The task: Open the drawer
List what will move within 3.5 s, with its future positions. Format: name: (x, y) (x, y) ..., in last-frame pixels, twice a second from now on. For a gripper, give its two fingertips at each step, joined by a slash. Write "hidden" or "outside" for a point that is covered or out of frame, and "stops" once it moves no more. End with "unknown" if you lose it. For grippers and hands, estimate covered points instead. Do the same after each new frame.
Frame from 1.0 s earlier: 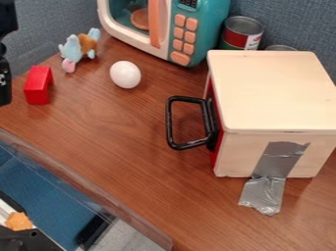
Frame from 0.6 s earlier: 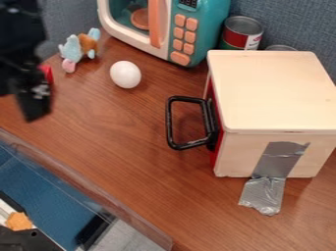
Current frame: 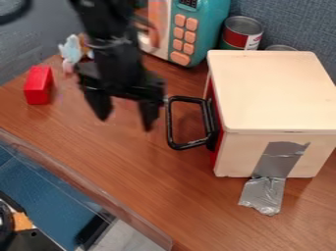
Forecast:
wooden drawer with red front and black handle: (255, 119) (255, 119) (253, 119) (246, 119) (239, 118) (219, 119) (198, 119) (187, 121)
black robot gripper: (103, 120)/(148, 130) (139, 117)/(182, 121) (143, 126)/(180, 128) (143, 133)/(168, 134) (143, 140)/(155, 141) (122, 141)/(135, 143) (100, 141)/(113, 143) (84, 148)/(100, 150)

